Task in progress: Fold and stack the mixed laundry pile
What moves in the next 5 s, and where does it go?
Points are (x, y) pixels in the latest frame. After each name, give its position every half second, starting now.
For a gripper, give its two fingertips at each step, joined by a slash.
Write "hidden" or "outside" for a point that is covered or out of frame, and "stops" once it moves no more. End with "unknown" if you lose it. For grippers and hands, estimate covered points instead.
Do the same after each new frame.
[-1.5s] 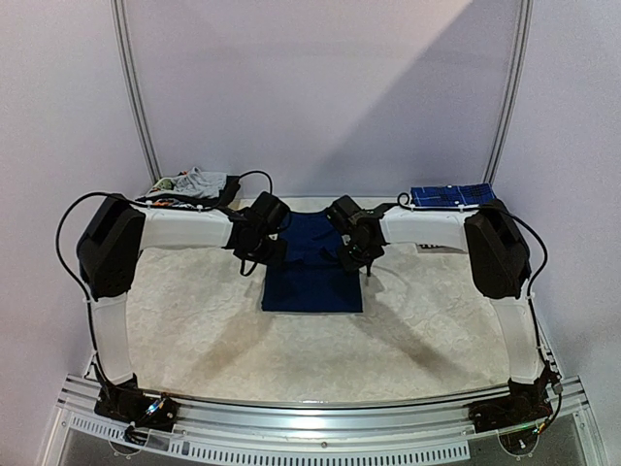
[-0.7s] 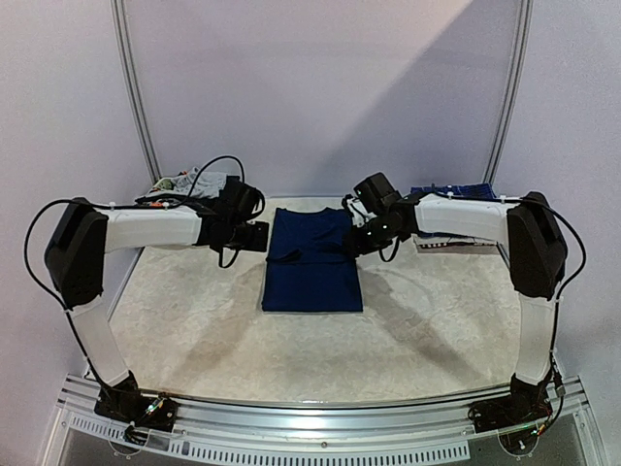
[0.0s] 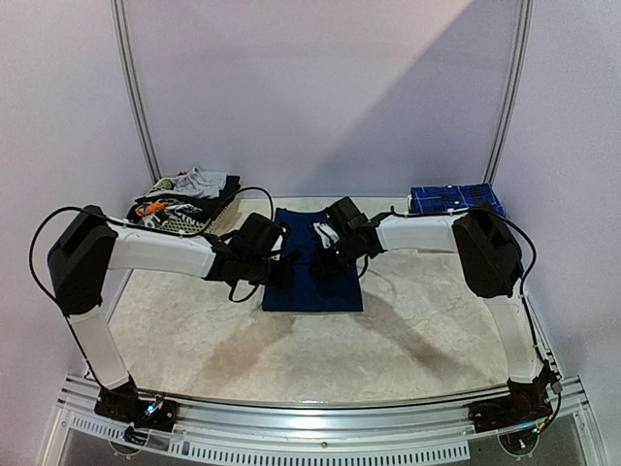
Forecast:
robot's left gripper: (282, 273)/(293, 275) (285, 284)/(295, 287) (283, 295)/(293, 298) (277, 291)/(286, 293) (273, 298)/(281, 300) (266, 310)/(274, 312) (238, 307)/(254, 312) (225, 316)/(253, 323) (239, 321)/(261, 325) (252, 313)/(268, 315) (260, 312)/(269, 313)
robot's right gripper: (311, 272)/(316, 271) (311, 265)/(317, 263) (309, 239)/(318, 237) (324, 241)/(336, 239) (342, 286)/(351, 285) (351, 304)/(359, 303) (366, 310)/(382, 308) (368, 325)/(387, 326) (358, 325)/(372, 327) (352, 319)/(361, 320) (356, 320)/(358, 320)

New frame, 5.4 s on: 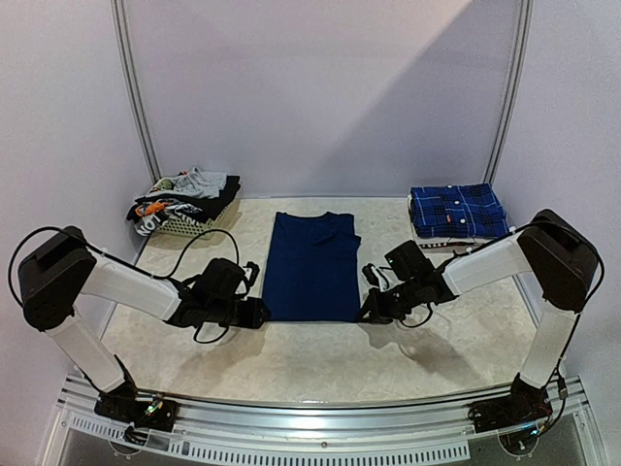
navy blue T-shirt: (311, 269) (312, 271) (315, 281) (318, 286) (322, 285) (324, 277) (323, 272) (320, 272) stops
robot's left gripper: (260, 315)/(270, 316) (265, 318)/(265, 318) (267, 331)/(267, 331) (269, 327)/(269, 327) (269, 290)/(269, 290) (262, 265)/(262, 265) (267, 252)/(267, 252) (267, 249)/(267, 249) (269, 252)/(269, 252) (260, 249)/(273, 251) (246, 226)/(269, 231)
robot's right gripper: (358, 320)/(358, 320) (358, 320)/(358, 320) (370, 328)/(370, 328) (383, 322)/(383, 322) (395, 276)/(395, 276) (381, 238)/(381, 238) (373, 227)/(373, 227) (365, 227)/(365, 227) (362, 234)/(362, 234) (356, 230)/(367, 230) (355, 218)/(373, 219)

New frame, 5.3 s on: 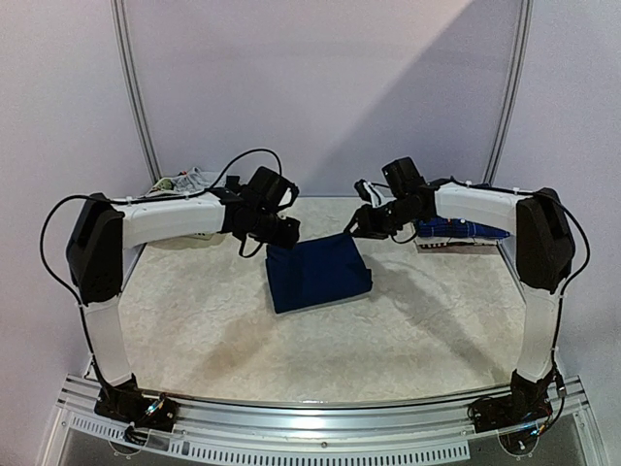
robot's left gripper: (280, 234)/(296, 238) (286, 256)/(300, 260) (260, 258)/(275, 261) (289, 251)/(303, 255) (294, 296)/(305, 300) (269, 307)/(280, 312) (296, 277)/(307, 281) (318, 292)/(326, 296) (314, 298)/(323, 302) (326, 287)/(339, 305) (353, 284)/(360, 314)
robot's right gripper: (345, 234)/(354, 235) (347, 277)/(354, 277) (348, 278)/(358, 279) (334, 221)/(343, 223) (335, 253)/(341, 255) (347, 263)/(354, 266) (349, 251)/(359, 255) (351, 296)/(358, 298) (362, 310)/(369, 311) (386, 291)/(405, 295) (411, 282)/(437, 293)

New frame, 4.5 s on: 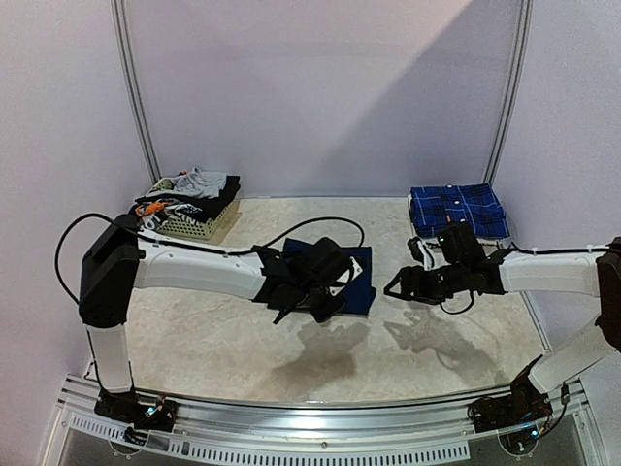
navy blue T-shirt: (324, 278) (324, 278) (323, 278) (323, 278) (325, 280) (328, 284) (331, 286) (333, 287) (335, 287) (336, 287) (344, 284)
robot's left gripper: (326, 287)/(339, 305) (353, 284)/(360, 314) (360, 301)/(362, 323) (365, 307)/(365, 309) (364, 303)/(364, 303) (366, 305)/(366, 305) (365, 304)/(365, 304) (366, 299)/(366, 299) (369, 300)/(369, 300) (369, 299)/(380, 330) (324, 299)/(342, 325)
robot's right gripper: (386, 291)/(405, 295) (411, 282)/(437, 293) (426, 281)/(453, 293) (426, 283)/(453, 296) (410, 282)/(433, 299) (381, 273)/(397, 296) (368, 277)/(380, 300) (364, 276)/(373, 297) (364, 280)/(369, 293) (368, 289)/(369, 292) (374, 283)/(376, 283)

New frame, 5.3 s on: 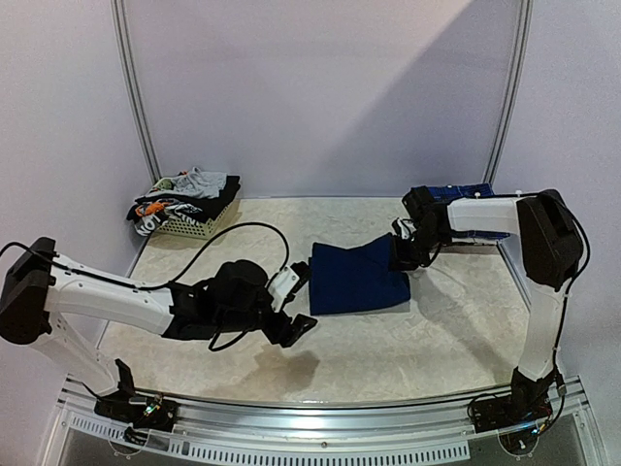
navy blue T-shirt: (358, 278) (379, 255) (396, 234) (413, 212) (426, 201) (445, 198) (454, 204) (461, 204) (464, 207) stops
robot's left gripper: (294, 299)/(315, 322) (280, 307)/(301, 330) (275, 315)/(297, 337) (278, 322)/(299, 343) (276, 324)/(297, 345) (274, 326)/(295, 346) (275, 327)/(296, 347) (277, 327)/(298, 348) (278, 329)/(298, 349) (279, 328)/(299, 348) (283, 326)/(304, 346)
robot's right gripper: (390, 269)/(392, 269) (404, 236)/(405, 236) (415, 207)/(416, 207) (430, 191)/(432, 190) (443, 177)/(444, 176) (468, 177)/(469, 176) (478, 183)/(479, 183) (489, 188)/(490, 188) (486, 197)/(496, 201) (480, 181)/(508, 194) (453, 175)/(478, 186)

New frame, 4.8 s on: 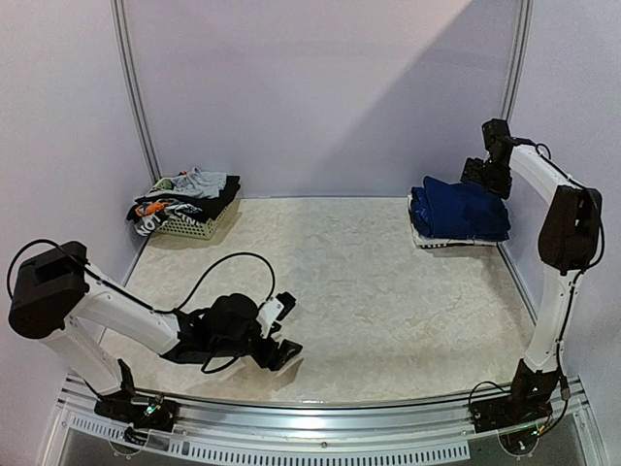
robot's left gripper: (280, 328)/(301, 348) (285, 325)/(305, 344) (289, 320)/(310, 338) (288, 322)/(309, 340) (288, 323)/(309, 341) (294, 320)/(316, 338) (292, 317)/(314, 335) (274, 303)/(302, 323) (245, 277)/(281, 298) (206, 248)/(246, 262) (177, 240)/(219, 249)
robot's right gripper: (466, 180)/(495, 192) (436, 180)/(449, 185) (419, 176)/(434, 182) (458, 163)/(475, 170) (477, 175)/(487, 181) (481, 183)/(491, 189) (467, 174)/(486, 184) (434, 134)/(462, 143) (404, 145)/(439, 149) (423, 186)/(455, 191) (433, 242)/(461, 246)

